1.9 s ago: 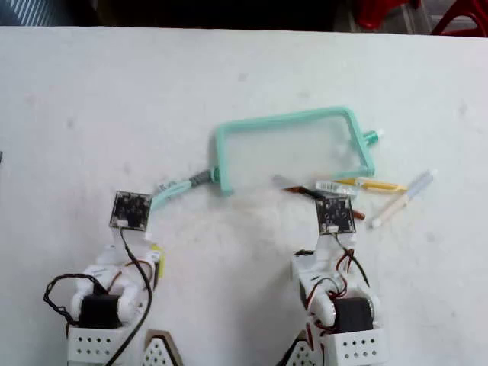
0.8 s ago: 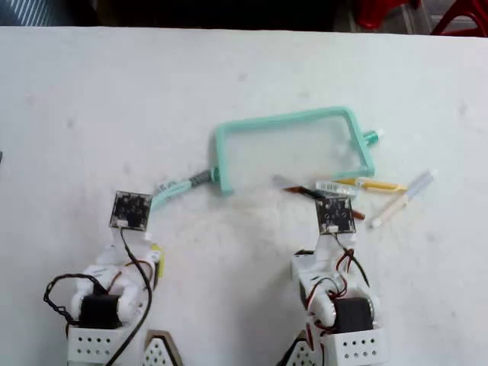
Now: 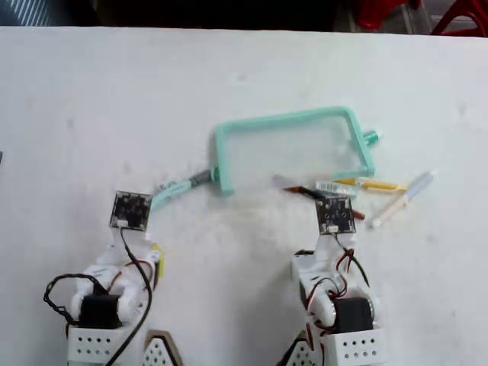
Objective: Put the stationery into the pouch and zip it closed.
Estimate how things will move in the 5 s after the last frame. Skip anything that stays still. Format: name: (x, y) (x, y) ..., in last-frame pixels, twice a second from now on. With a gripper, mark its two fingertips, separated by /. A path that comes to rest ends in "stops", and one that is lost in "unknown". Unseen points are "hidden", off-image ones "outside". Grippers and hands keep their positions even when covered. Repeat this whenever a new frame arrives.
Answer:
left gripper: (144, 242)/(154, 245) (144, 242)/(154, 245) (144, 242)/(154, 245) (121, 223)/(136, 224) (105, 212)/(121, 214) (75, 206)/(91, 200) (86, 206)/(102, 202) (95, 226)/(109, 225) (98, 236)/(111, 236) (108, 238)/(120, 240) (113, 240)/(124, 243)
right gripper: (316, 241)/(325, 240) (316, 241)/(325, 240) (316, 241)/(325, 240) (316, 241)/(325, 240) (316, 240)/(325, 239) (316, 232)/(326, 230) (313, 218)/(322, 213) (304, 212)/(314, 205) (293, 212)/(304, 204) (274, 217)/(284, 206) (241, 207)/(253, 192)

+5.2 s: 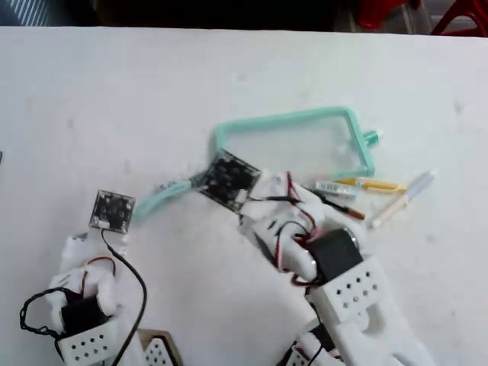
translucent teal zipper pouch: (294, 152) (294, 152) (294, 152) (292, 150) (291, 148) (302, 133) (291, 116) (260, 110) (270, 116) (221, 141) (256, 147)
left gripper: (111, 241)/(123, 243) (72, 254)/(84, 251) (74, 254)/(88, 250) (74, 254)/(88, 250) (74, 254)/(88, 250) (74, 254)/(88, 250) (74, 254)/(89, 250) (75, 253)/(91, 250) (68, 243)/(86, 239) (51, 200)/(82, 197) (106, 187)/(162, 201)
right gripper: (226, 198)/(239, 181) (179, 188)/(188, 166) (191, 188)/(195, 169) (191, 185)/(193, 172) (190, 181)/(191, 174) (205, 112)/(208, 105) (226, 46)/(232, 39) (246, 18)/(255, 11) (238, 18)/(248, 10) (199, 22)/(209, 13) (203, 24)/(213, 16)

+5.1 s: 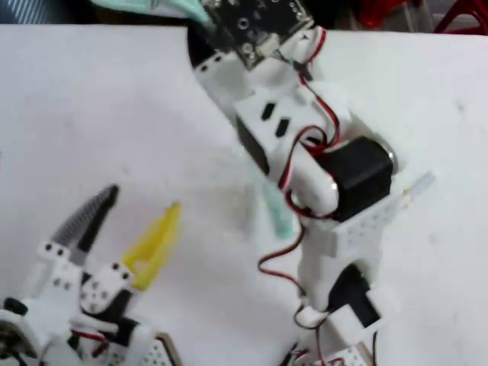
translucent teal zipper pouch: (263, 149) (212, 166) (177, 177) (165, 178) (154, 167) (148, 158) (145, 162) (147, 165) (166, 180) (179, 201) (180, 209)
left gripper: (117, 185)/(178, 202) (141, 172)/(197, 199) (146, 161)/(197, 189) (126, 160)/(171, 178) (111, 164)/(153, 179) (109, 167)/(153, 180) (111, 178)/(158, 197) (96, 190)/(153, 208) (96, 182)/(158, 205) (116, 180)/(176, 212) (142, 188)/(196, 233)
right gripper: (204, 24)/(213, 16) (149, 61)/(159, 53) (120, 83)/(129, 74) (118, 86)/(127, 78) (108, 93)/(117, 85) (105, 97)/(114, 89) (101, 104)/(110, 94) (112, 109)/(121, 100) (134, 117)/(142, 107) (144, 134)/(152, 123) (143, 156)/(151, 145)

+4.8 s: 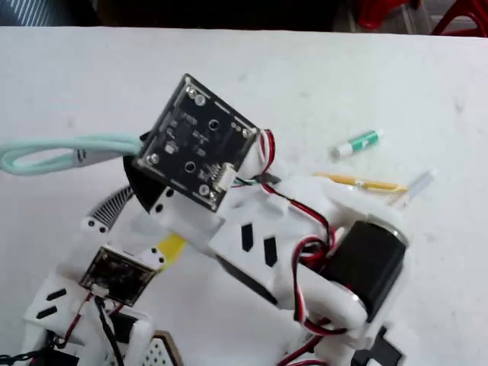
translucent teal zipper pouch: (178, 206) (183, 215) (188, 223) (189, 209) (191, 188) (192, 168) (192, 176) (180, 180) (178, 175) (188, 167) (197, 159)
left gripper: (138, 184)/(192, 226) (148, 194)/(202, 242) (163, 204)/(207, 247) (171, 188)/(206, 220) (176, 166)/(204, 187) (182, 144)/(202, 153) (185, 164)/(213, 177) (176, 174)/(214, 193) (170, 172)/(206, 190) (170, 172)/(199, 184) (171, 173)/(192, 178)
right gripper: (143, 155)/(150, 143) (145, 159)/(152, 147) (141, 162)/(149, 150) (150, 141)/(158, 131) (162, 114)/(170, 105) (174, 87)/(183, 80) (172, 90)/(181, 83) (158, 109)/(166, 102) (160, 109)/(168, 102) (176, 92)/(184, 85) (192, 75)/(200, 68)

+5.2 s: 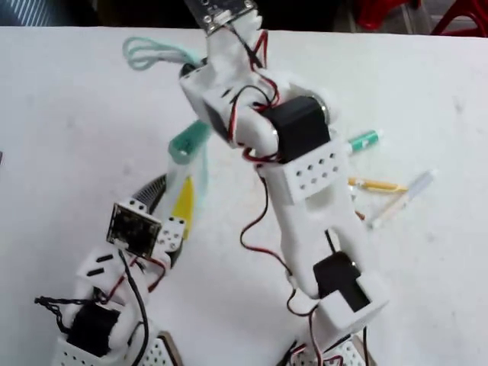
left gripper: (171, 173)/(189, 176) (171, 173)/(189, 176) (171, 173)/(189, 176) (171, 173)/(189, 176) (171, 173)/(189, 176) (171, 173)/(189, 176) (170, 172)/(187, 176) (169, 172)/(185, 175) (168, 172)/(186, 175) (168, 172)/(198, 179) (167, 174)/(214, 181)
right gripper: (198, 68)/(207, 62) (220, 59)/(228, 54) (233, 54)/(242, 49) (241, 51)/(249, 46) (243, 56)/(259, 50) (241, 68)/(264, 58) (235, 87)/(247, 69) (229, 106)/(230, 80) (225, 121)/(219, 92) (232, 117)/(231, 105) (234, 113)/(234, 104)

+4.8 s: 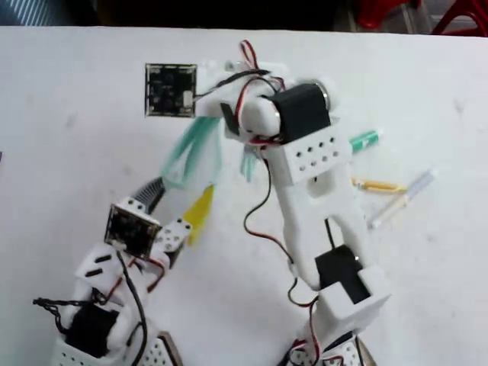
translucent teal zipper pouch: (203, 155) (202, 154) (202, 162) (197, 147) (192, 133) (202, 133) (217, 140) (247, 151) (247, 153) (243, 153) (246, 156)
left gripper: (166, 176)/(213, 185) (169, 170)/(217, 175) (179, 175)/(217, 191) (155, 171)/(195, 184) (130, 167)/(174, 177) (127, 144)/(175, 156) (111, 143)/(161, 149) (160, 159)/(206, 180) (177, 173)/(221, 199) (171, 173)/(217, 195) (187, 166)/(232, 188)
right gripper: (234, 114)/(234, 104) (234, 113)/(234, 104) (235, 113)/(235, 104) (241, 111)/(242, 102) (248, 109)/(249, 100) (259, 112)/(260, 103) (274, 126)/(272, 117) (295, 134)/(294, 122) (287, 131)/(286, 114) (284, 136)/(282, 118) (286, 139)/(284, 121)

